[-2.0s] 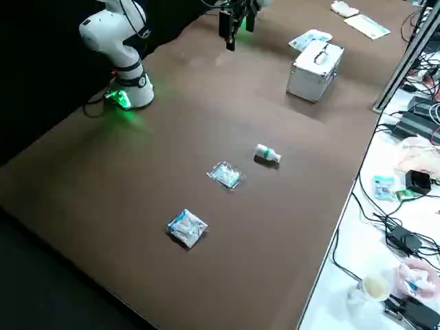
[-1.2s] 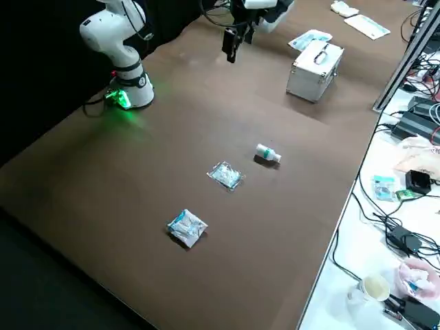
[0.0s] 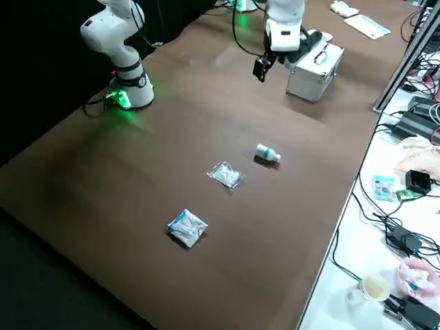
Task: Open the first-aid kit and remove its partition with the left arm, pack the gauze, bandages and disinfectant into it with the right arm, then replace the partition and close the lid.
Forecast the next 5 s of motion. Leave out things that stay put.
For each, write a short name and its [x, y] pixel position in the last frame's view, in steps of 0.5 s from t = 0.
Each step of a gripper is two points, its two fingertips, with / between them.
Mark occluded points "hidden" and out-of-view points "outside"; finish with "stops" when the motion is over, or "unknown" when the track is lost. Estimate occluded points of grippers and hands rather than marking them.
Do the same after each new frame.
left gripper: [262, 82]/[278, 64] [278, 90]/[293, 72] [294, 99]/[307, 80] [299, 97]/[312, 78] [302, 94]/[315, 75] [306, 90]/[318, 71] stops
right gripper: outside outside outside outside outside [315, 27]/[338, 36] [315, 34]/[335, 41] [315, 40]/[333, 47] [315, 43]/[333, 49] [316, 46]/[333, 51] [317, 47]/[330, 51]

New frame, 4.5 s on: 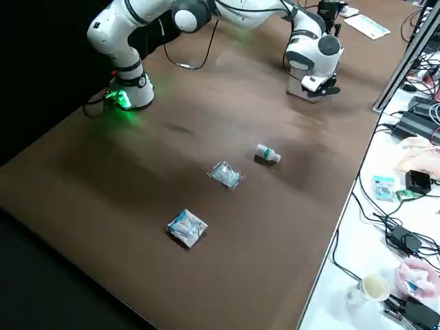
silver first-aid kit lid: [319, 58] [319, 58] [319, 57] [319, 56] [317, 50] [315, 46] [313, 43] [311, 41] [309, 40] stops
right gripper: [316, 46]/[333, 52] [317, 47]/[330, 51] [319, 48]/[326, 51] [319, 47]/[323, 49] [315, 39]/[319, 42] [311, 33]/[315, 35] [308, 32]/[312, 34] [304, 31]/[309, 33] [302, 31]/[307, 33] [301, 31]/[305, 33] [298, 31]/[303, 33]

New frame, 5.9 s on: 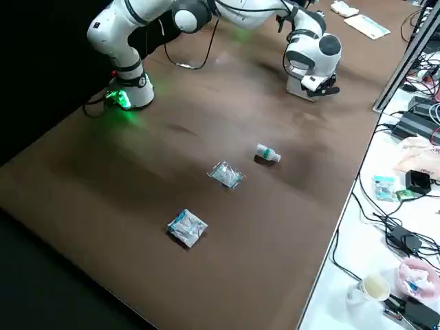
left gripper: [306, 87]/[319, 69] [306, 87]/[319, 69] [306, 87]/[319, 69] [306, 87]/[319, 69] [306, 87]/[319, 69] [307, 87]/[320, 69] [308, 87]/[321, 69] [312, 92]/[325, 73] [313, 98]/[326, 79] [295, 101]/[310, 83] [282, 116]/[298, 99]
right gripper: [294, 32]/[298, 34] [291, 32]/[296, 34] [289, 26]/[298, 30] [286, 19]/[301, 24] [285, 14]/[302, 21] outside outside outside outside [320, 30]/[330, 34] [320, 38]/[328, 40]

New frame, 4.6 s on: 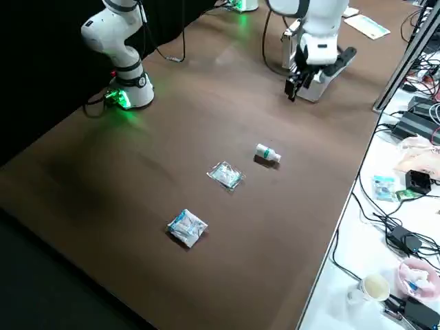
white partition tray: [316, 67] [316, 67] [316, 67] [316, 67] [316, 67] [316, 67] [316, 67] [316, 66] [317, 65] [317, 64] [320, 53]
left gripper: [291, 101]/[307, 84] [280, 120]/[296, 102] [269, 137]/[285, 119] [263, 139]/[279, 121] [259, 143]/[275, 125] [257, 152]/[274, 135] [257, 158]/[273, 142] [257, 161]/[273, 144] [258, 162]/[272, 146] [259, 162]/[271, 148] [262, 158]/[269, 149]
right gripper: [320, 30]/[330, 34] [320, 40]/[327, 42] [320, 49]/[325, 49] [315, 56]/[320, 54] [311, 62]/[317, 57] [310, 63]/[316, 58] [310, 64]/[314, 59] [310, 63]/[313, 60] [311, 62]/[313, 59] [312, 60]/[314, 58] [316, 49]/[318, 47]

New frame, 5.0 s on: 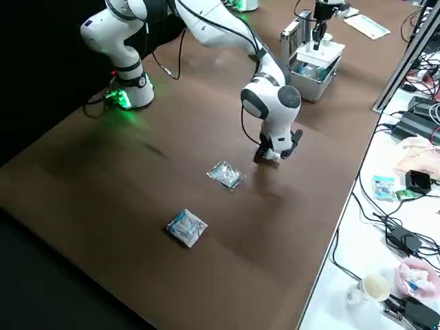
white partition tray: [320, 53] [335, 37] [350, 20] [362, 9] [367, 7] [368, 12] [366, 20] [361, 31] [356, 42] [351, 49] [349, 51]
white disinfectant bottle: [268, 153] [286, 125] [305, 98] [316, 75] [317, 67] [315, 68] stops
left gripper: [262, 158]/[269, 149] [281, 131]/[287, 122] [299, 103]/[306, 94] [309, 79]/[317, 71] [310, 70]/[319, 62] [308, 72]/[318, 62] [306, 75]/[317, 65] [303, 81]/[314, 70] [299, 87]/[311, 75] [278, 118]/[290, 105] [239, 170]/[252, 156]
right gripper: [316, 49]/[318, 47] [328, 34]/[331, 32] [341, 19]/[344, 17] outside outside outside [361, 16]/[364, 13] [355, 27]/[358, 24] [350, 38]/[352, 35] [346, 45]/[348, 42] [344, 46]/[347, 42]

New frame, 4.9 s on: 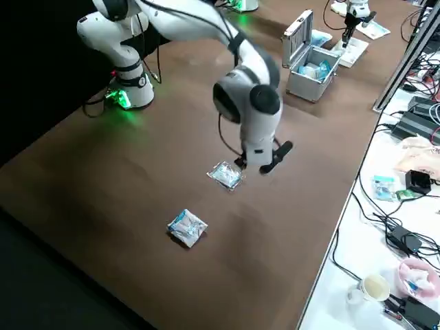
clear bandage packet: [226, 176] [226, 176] [228, 175] [239, 164] [251, 153] [273, 123] [308, 71] [313, 63] [313, 65] [313, 68] [313, 71]
left gripper: [241, 169]/[254, 155] [228, 178]/[242, 164] [220, 183]/[232, 170] [233, 170]/[243, 160] [247, 157]/[253, 150] [270, 126]/[275, 120] [305, 73]/[310, 68] [310, 65]/[315, 60] [311, 67]/[315, 62] [311, 69]/[316, 64] [312, 72]/[317, 67]
right gripper: [344, 47]/[346, 43] [347, 39]/[352, 32] [350, 31]/[357, 23] outside outside outside outside outside outside outside outside

